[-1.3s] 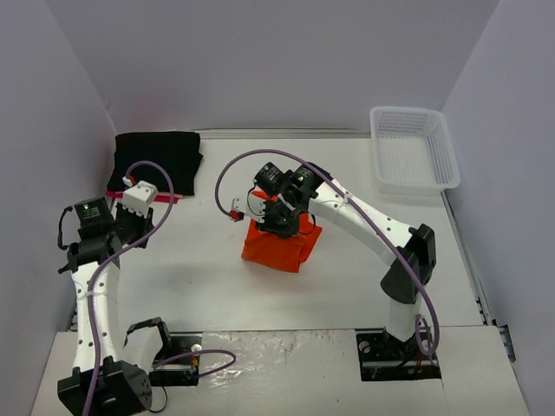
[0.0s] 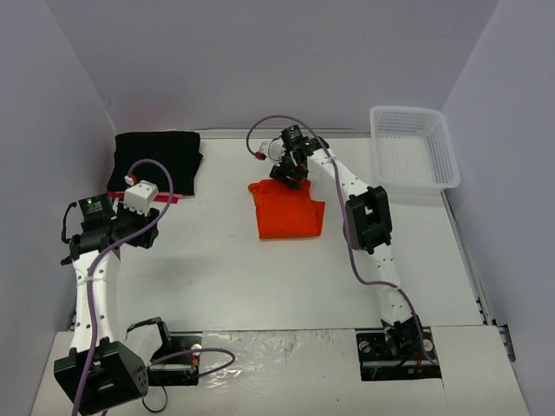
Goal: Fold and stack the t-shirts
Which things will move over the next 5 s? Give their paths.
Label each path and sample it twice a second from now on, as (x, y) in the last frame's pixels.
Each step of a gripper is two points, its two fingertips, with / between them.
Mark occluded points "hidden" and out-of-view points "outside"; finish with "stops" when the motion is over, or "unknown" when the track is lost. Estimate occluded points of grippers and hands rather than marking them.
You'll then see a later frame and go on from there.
robot's left gripper: (143, 229)/(156, 233) (135, 223)/(164, 234) (141, 207)/(167, 213) (157, 205)/(178, 205) (173, 200)/(187, 189) (218, 206)/(231, 191) (239, 213)/(251, 196) (259, 218)/(270, 199) (273, 211)/(285, 194) (280, 205)/(281, 205) (272, 204)/(272, 203)
robot's right gripper: (290, 185)/(297, 171) (273, 187)/(285, 165) (274, 240)/(278, 223) (274, 246)/(278, 230) (275, 238)/(275, 238) (269, 222)/(269, 222) (272, 217)/(272, 217) (274, 215)/(274, 215) (274, 214)/(274, 214) (276, 215)/(276, 215) (309, 227)/(322, 199)

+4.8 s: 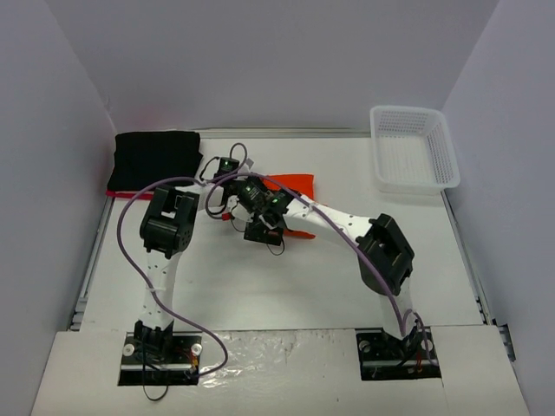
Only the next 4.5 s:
orange t-shirt: (284, 205) (262, 195) (229, 173) (206, 157) (178, 158) (153, 162) (146, 162) stops
robot's left gripper: (281, 203)/(281, 202) (253, 193)/(255, 193) (219, 157)/(221, 157) (203, 140)/(205, 141) (169, 142)/(171, 142) (136, 154)/(142, 156) (107, 138)/(130, 143) (122, 171)/(157, 181) (133, 225)/(164, 232) (134, 222)/(165, 229)
robot's right gripper: (275, 235)/(283, 207) (332, 227)/(350, 201) (322, 258)/(336, 236) (323, 265)/(336, 244) (324, 266)/(338, 246) (331, 260)/(348, 242) (332, 260)/(349, 241) (337, 242)/(358, 226) (340, 226)/(364, 210) (344, 217)/(369, 203)

